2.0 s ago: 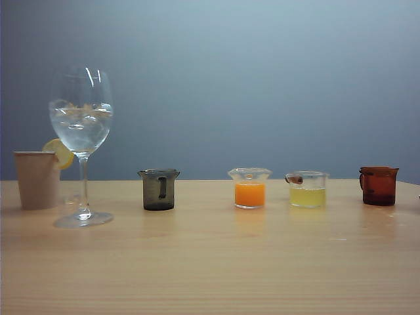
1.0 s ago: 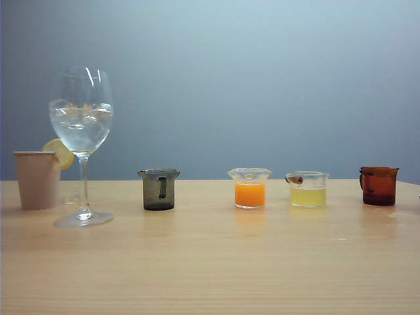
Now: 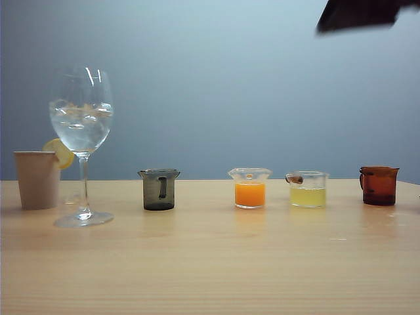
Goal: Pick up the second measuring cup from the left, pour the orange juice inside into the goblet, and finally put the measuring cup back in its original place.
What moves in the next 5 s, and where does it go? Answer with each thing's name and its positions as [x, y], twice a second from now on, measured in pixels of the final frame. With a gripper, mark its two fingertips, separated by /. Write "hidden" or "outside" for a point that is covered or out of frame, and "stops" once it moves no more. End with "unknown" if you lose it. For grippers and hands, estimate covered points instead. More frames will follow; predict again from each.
clear double-spout measuring cup: [250, 188] [250, 188] [250, 188] [250, 188] [250, 188] [250, 188] [250, 188] [250, 186] [236, 163] [222, 120] [202, 94]
robot's left gripper: outside outside [121, 2]/[121, 2] [121, 3]/[121, 3] [121, 3]/[121, 3] [121, 3]/[121, 3] [121, 3]/[121, 3] [121, 3]/[121, 3] [121, 3]/[121, 3] outside [79, 2]/[79, 2]
robot's right gripper: [318, 32]/[318, 32] [263, 147]/[264, 147] [239, 174]/[273, 176] [218, 192]/[267, 193] [232, 198]/[279, 203] [227, 194]/[271, 198] [227, 194]/[271, 198] [234, 192]/[259, 195] [219, 176]/[243, 178] [204, 126]/[227, 131] [182, 100]/[205, 106]

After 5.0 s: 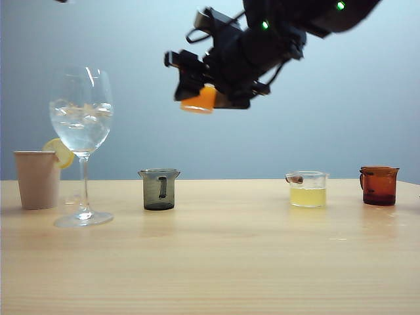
clear double-spout measuring cup: [200, 92] [169, 52] [162, 40] [146, 48] [132, 54] [124, 55] [122, 56] [120, 56] [117, 56] stops
robot's left gripper: [73, 2]/[73, 2] outside outside stops
robot's right gripper: [179, 98]/[202, 104] [148, 51]/[172, 59] [140, 43]/[164, 53] [124, 53]/[149, 60] [105, 62]/[129, 67] [103, 63]/[128, 67] [103, 65]/[127, 67] [103, 68]/[125, 65] [101, 69]/[120, 62] stops

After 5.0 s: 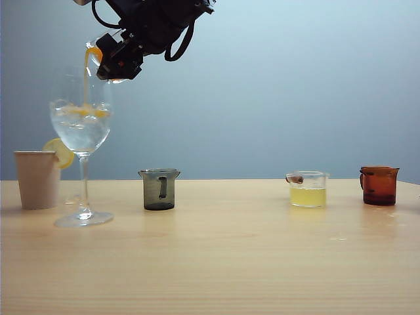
robot's right gripper: [103, 72]/[118, 59] [104, 73]/[118, 59] [104, 73]/[117, 58] [105, 71]/[117, 55] [105, 68]/[117, 51] [110, 69]/[121, 52] [110, 70]/[121, 52] [107, 69]/[117, 50] stops

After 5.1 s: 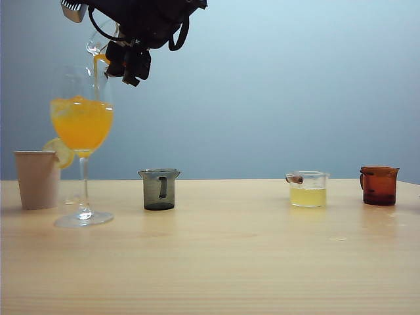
clear double-spout measuring cup: [115, 48] [115, 48] [113, 47] [111, 45] [110, 44] [107, 41] [104, 39] [102, 38] [104, 39] [99, 37] [101, 37]
robot's right gripper: [111, 70]/[118, 49] [111, 70]/[118, 49] [109, 70]/[114, 47] [107, 68]/[111, 45] [108, 67]/[110, 43] [104, 64]/[104, 39] [101, 62]/[99, 35] [100, 60]/[95, 33] [102, 60]/[92, 32] [97, 57]/[84, 28] [96, 57]/[86, 28]

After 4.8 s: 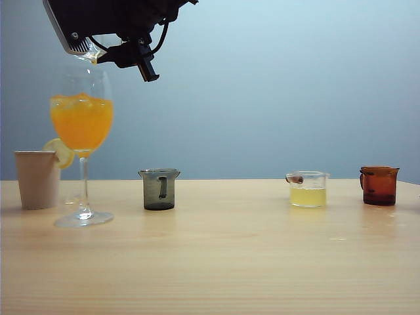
clear double-spout measuring cup: [100, 37] [103, 38] [190, 54] [221, 118] [227, 172] [230, 187] [220, 188] [215, 189] [220, 190] stops
robot's right gripper: [97, 57]/[84, 28] [99, 59]/[99, 32] [173, 64]/[196, 61] [206, 118]/[232, 119] [212, 180]/[239, 183] [214, 193]/[241, 194] [206, 193]/[246, 195] [196, 194]/[241, 195] [192, 183]/[237, 184] [203, 172]/[252, 173] [239, 100]/[241, 100]

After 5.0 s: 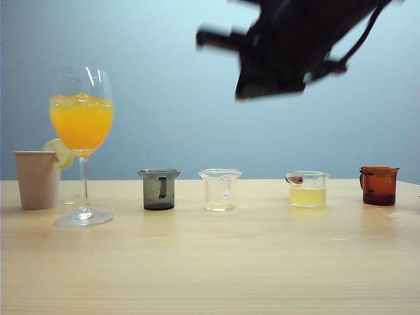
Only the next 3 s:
robot's right gripper: [239, 100]/[241, 101] [304, 27]/[304, 27] outside outside [419, 142]/[419, 142] [415, 141]/outside outside

